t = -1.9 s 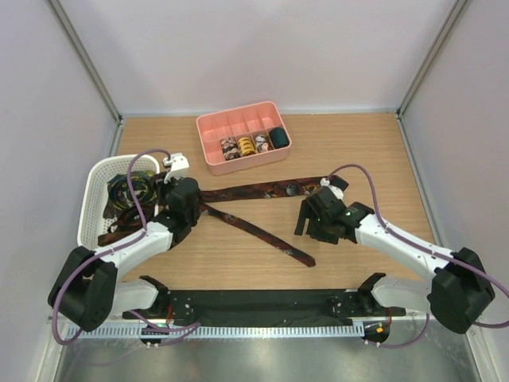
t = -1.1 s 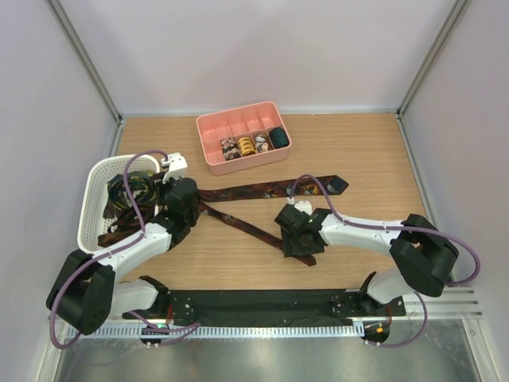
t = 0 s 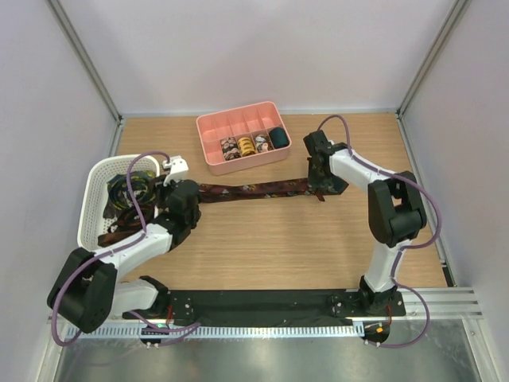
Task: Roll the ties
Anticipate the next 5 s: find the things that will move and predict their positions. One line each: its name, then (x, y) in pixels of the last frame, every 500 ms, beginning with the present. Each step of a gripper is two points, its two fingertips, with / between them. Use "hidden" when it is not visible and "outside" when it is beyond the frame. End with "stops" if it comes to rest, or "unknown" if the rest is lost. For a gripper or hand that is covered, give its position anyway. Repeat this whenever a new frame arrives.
dark red patterned tie: (268, 189) (270, 189) (272, 189) (272, 189) (272, 189) (272, 189) (270, 189) (271, 189) (271, 189) (275, 187) (285, 182)
robot's left gripper: (154, 185)/(154, 184) (159, 189)/(159, 189) (160, 191)/(161, 191) (160, 190)/(160, 190) (160, 190)/(160, 190) (160, 190)/(160, 190) (160, 189)/(160, 189) (150, 191)/(165, 188) (141, 199)/(169, 191) (147, 199)/(176, 190) (162, 198)/(190, 189)
robot's right gripper: (316, 190)/(317, 190) (322, 179)/(331, 180) (322, 179)/(334, 179) (316, 178)/(330, 184) (319, 171)/(332, 176) (320, 177)/(326, 178) (327, 176)/(328, 176) (332, 183)/(333, 183) (331, 182)/(332, 182) (334, 180)/(336, 181) (363, 165)/(368, 168)

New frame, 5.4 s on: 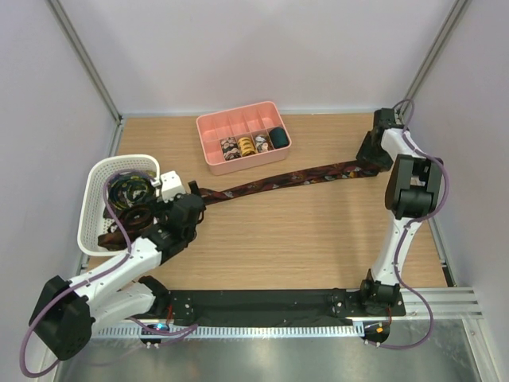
robot's left gripper: (164, 203)/(192, 193) (169, 201)/(189, 192) (176, 192)/(195, 185) (188, 195)/(206, 190) (194, 198)/(195, 198) (193, 205)/(194, 205) (198, 216)/(198, 215) (209, 225)/(209, 225) (212, 225)/(213, 224) (197, 230)/(213, 223) (181, 223)/(206, 210)
robot's right gripper: (363, 164)/(380, 170) (334, 155)/(352, 160) (298, 173)/(315, 175) (291, 179)/(306, 180) (288, 185)/(302, 186) (300, 184)/(315, 186) (346, 173)/(359, 182) (350, 153)/(360, 161) (350, 144)/(360, 152) (324, 160)/(340, 168) (272, 197)/(287, 196)

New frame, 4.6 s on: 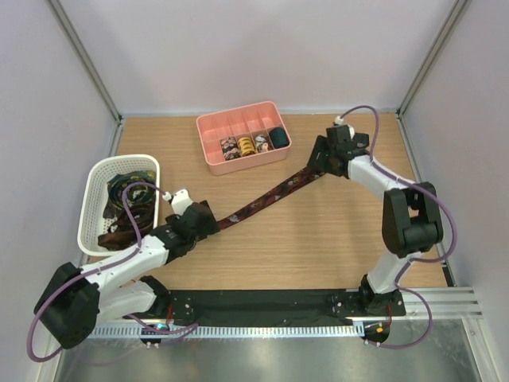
dark red patterned tie: (297, 181) (297, 181) (297, 181) (297, 181) (301, 177) (304, 174) (304, 174) (304, 174) (304, 175) (304, 175) (314, 170)
robot's left gripper: (191, 231)/(214, 222) (179, 217)/(204, 204) (173, 223)/(198, 209) (173, 224)/(198, 210) (172, 224)/(197, 210) (173, 225)/(198, 211) (155, 223)/(178, 205) (144, 224)/(165, 204) (144, 224)/(165, 204) (146, 224)/(167, 205) (163, 224)/(187, 209)
robot's right gripper: (311, 164)/(327, 169) (262, 203)/(277, 200) (241, 206)/(253, 204) (245, 204)/(256, 203) (251, 201)/(261, 201) (255, 197)/(265, 197) (218, 214)/(233, 206) (208, 220)/(222, 211) (212, 225)/(223, 216) (215, 224)/(219, 221) (228, 220)/(230, 220)

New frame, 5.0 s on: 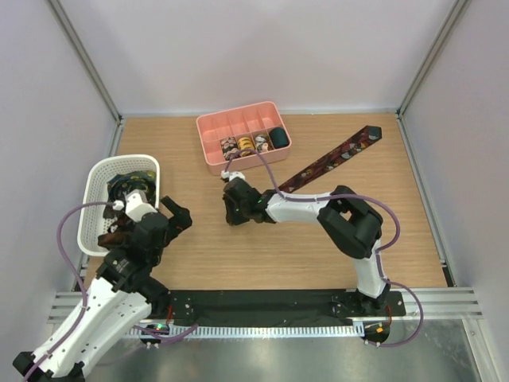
dark red patterned tie: (314, 170) (317, 170) (319, 170) (319, 170) (320, 170) (322, 168) stops
robot's left gripper: (164, 224)/(187, 209) (196, 222)/(221, 220) (223, 219)/(243, 231) (240, 210)/(255, 223) (242, 216)/(253, 226) (245, 219)/(252, 227) (245, 217)/(254, 228) (251, 223)/(256, 229) stops
robot's right gripper: (228, 220)/(230, 220) (235, 222)/(237, 222) (242, 222)/(243, 222) (243, 221)/(244, 221) (244, 220)/(245, 221) (247, 221)/(248, 221) (248, 223)/(248, 223) (249, 223)/(252, 224) (252, 220)/(259, 222) (252, 219)/(257, 220) (256, 217)/(260, 217)

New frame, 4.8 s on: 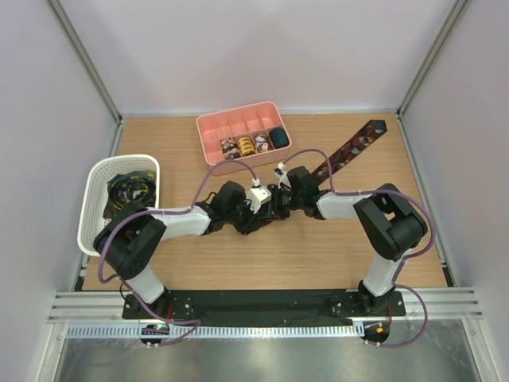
robot's left gripper: (254, 223)/(258, 228) (254, 223)/(259, 229) (249, 220)/(259, 232) (248, 212)/(260, 227) (253, 212)/(264, 226) (256, 217)/(264, 229) (263, 218)/(268, 225) (263, 219)/(267, 224) (265, 218)/(268, 222) stops
robot's right gripper: (255, 216)/(260, 218) (259, 218)/(259, 218) (261, 219)/(262, 219) (261, 217)/(261, 217) (261, 219)/(262, 219) (264, 221)/(264, 221) (264, 220)/(265, 220) (264, 218)/(268, 219) (285, 206)/(291, 208) (283, 235)/(288, 234) (257, 263)/(262, 256)

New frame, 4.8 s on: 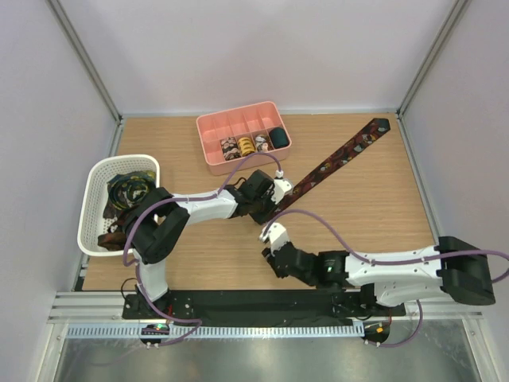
robot's left gripper: (265, 215)/(268, 219) (265, 215)/(268, 219) (264, 217)/(267, 221) (262, 220)/(266, 224) (259, 225)/(264, 229) (257, 225)/(264, 231) (259, 211)/(270, 221) (237, 173)/(254, 181) (194, 175)/(223, 173) (188, 190)/(215, 185) (230, 203)/(252, 216)
robot's right gripper: (268, 259)/(273, 253) (242, 260)/(245, 252) (246, 235)/(250, 225) (252, 233)/(254, 222) (255, 231)/(257, 223) (258, 229)/(258, 226) (259, 231)/(259, 228) (259, 236)/(260, 233) (259, 237)/(260, 235) (259, 235)/(261, 233) (259, 233)/(261, 232)

